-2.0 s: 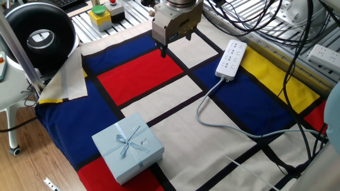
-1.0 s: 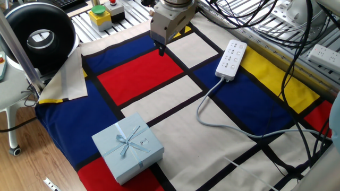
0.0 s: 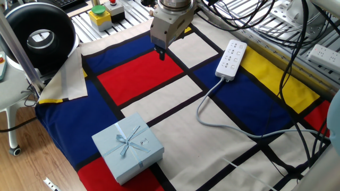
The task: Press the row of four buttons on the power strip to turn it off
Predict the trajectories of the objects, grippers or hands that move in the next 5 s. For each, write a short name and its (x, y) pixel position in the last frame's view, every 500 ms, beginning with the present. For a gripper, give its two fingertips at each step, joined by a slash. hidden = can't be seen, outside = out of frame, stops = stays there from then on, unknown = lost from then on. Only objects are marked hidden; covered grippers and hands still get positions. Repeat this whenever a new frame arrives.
gripper: (162, 59)/(182, 36) (158, 59)/(181, 39) (154, 58)/(177, 40) (157, 59)/(180, 39) (157, 61)/(180, 42) (158, 64)/(178, 45) (158, 65)/(178, 46) (165, 61)/(183, 43) (181, 59)/(195, 41) (195, 58)/(208, 41) (196, 57)/(213, 41)

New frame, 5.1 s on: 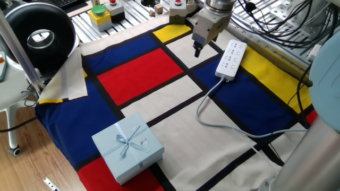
gripper: (197, 57)/(214, 41) (201, 55)/(219, 40) (210, 56)/(227, 41) (216, 58)/(232, 44) (215, 60)/(231, 47) (215, 63)/(231, 49) (220, 70)/(236, 56) (220, 73)/(235, 59) (216, 74)/(232, 60) (216, 77)/(231, 63) (217, 79)/(231, 65)

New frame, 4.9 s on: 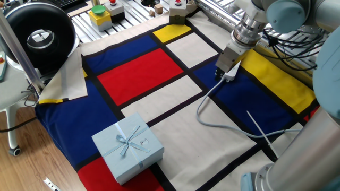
gripper: (217, 80)/(232, 65) (217, 79)/(231, 66) (218, 79)/(230, 67) (219, 78)/(229, 68) (220, 77)/(228, 69) (222, 74)/(225, 71) (222, 73)/(224, 72) (223, 74)/(225, 72) (223, 75)/(225, 73) stops

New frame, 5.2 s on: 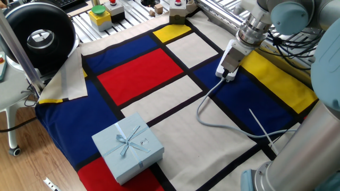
gripper: (224, 77)/(226, 76) (224, 77)/(226, 76) (225, 76)/(227, 74) (226, 71)/(228, 69) (226, 67)/(228, 65) (224, 68)/(226, 66) (225, 70)/(227, 68) stops

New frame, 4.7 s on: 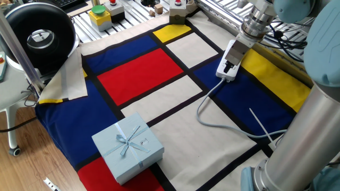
gripper: (225, 73)/(227, 71) (227, 70)/(229, 68) (228, 66)/(230, 65) (227, 63)/(229, 61) (227, 60)/(229, 59) (226, 60)/(228, 59) (227, 63)/(230, 61) stops

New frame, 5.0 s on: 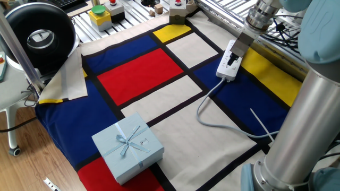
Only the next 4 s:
gripper: (228, 65)/(231, 64) (231, 63)/(233, 61) (233, 58)/(235, 56) (232, 57)/(234, 56) (232, 58)/(234, 56) (233, 58)/(235, 57) (234, 58)/(236, 57) (233, 57)/(235, 55) (225, 54)/(227, 52)

